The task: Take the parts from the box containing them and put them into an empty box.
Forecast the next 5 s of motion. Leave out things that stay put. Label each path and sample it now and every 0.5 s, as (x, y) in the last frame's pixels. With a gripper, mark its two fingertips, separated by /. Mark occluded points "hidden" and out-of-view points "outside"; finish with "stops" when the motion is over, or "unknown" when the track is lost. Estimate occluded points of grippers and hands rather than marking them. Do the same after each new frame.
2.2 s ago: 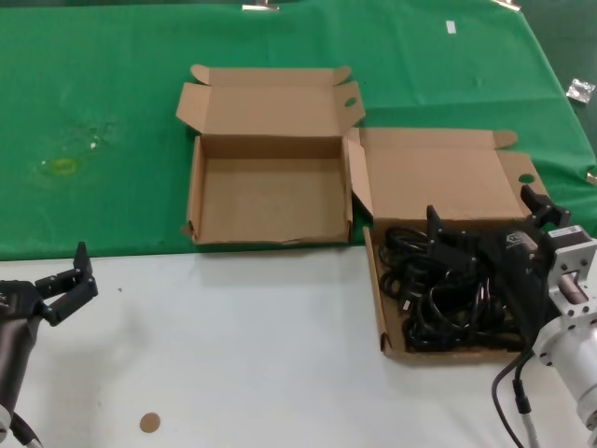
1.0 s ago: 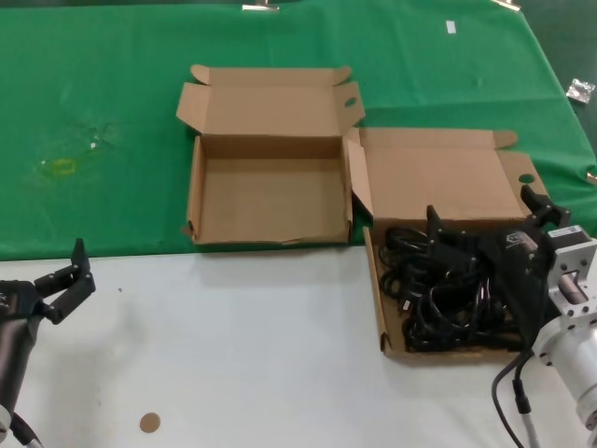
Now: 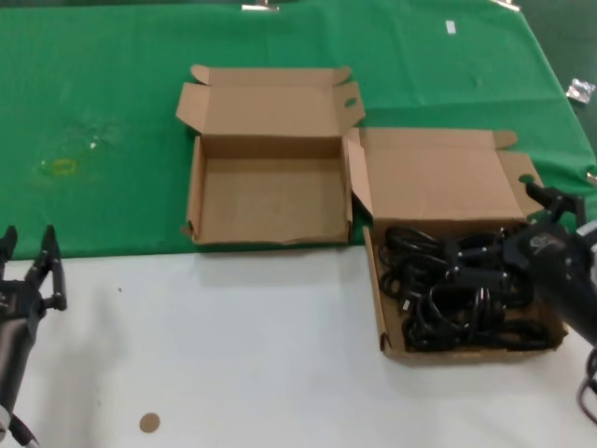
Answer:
black coiled power cord: (473, 285) (473, 285) (473, 285) (473, 285) (473, 285) (473, 285) (473, 286) (472, 288) (474, 284) (462, 260) (424, 214)
robot's left gripper: (12, 236)/(57, 233) (29, 232)/(43, 231) stops
robot's right gripper: (447, 236)/(529, 188) (481, 316)/(519, 228) (539, 358)/(529, 258) (533, 339)/(514, 244) (527, 326)/(510, 235) (511, 313)/(497, 231) (504, 310)/(493, 250) (496, 298)/(491, 270) (501, 281)/(499, 268) (507, 246)/(507, 238) (467, 201)/(467, 193)

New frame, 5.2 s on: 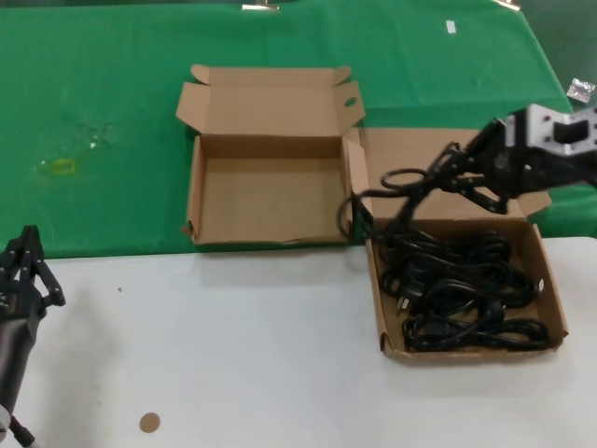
black coiled power cord: (409, 195) (357, 191) (304, 187) (263, 184) (265, 184) (268, 188) stops
robot's left gripper: (32, 232)/(40, 231) (32, 232)/(40, 231) (32, 232)/(40, 231) (32, 232)/(40, 231) (32, 232)/(40, 231) (32, 232)/(40, 231) (32, 232)/(40, 231) (31, 232)/(41, 231) (22, 234)/(49, 232) (2, 239)/(66, 235) outside/(79, 240)
robot's right gripper: (437, 184)/(437, 177) (372, 164)/(372, 157) (326, 168)/(327, 161) (293, 172)/(293, 165) (289, 166)/(289, 160) (290, 169)/(291, 158) (297, 174)/(300, 144) (304, 189)/(313, 130) (299, 202)/(326, 130) (308, 207)/(356, 140) (335, 209)/(401, 155)

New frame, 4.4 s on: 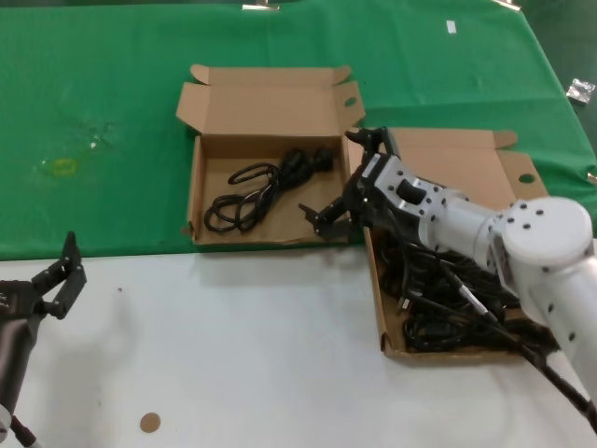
robot's left gripper: (4, 238)/(64, 234) outside/(77, 239) outside/(84, 243) stops
robot's right gripper: (305, 207)/(349, 137) (328, 208)/(390, 152) (369, 210)/(446, 170) (418, 213)/(506, 190) stops

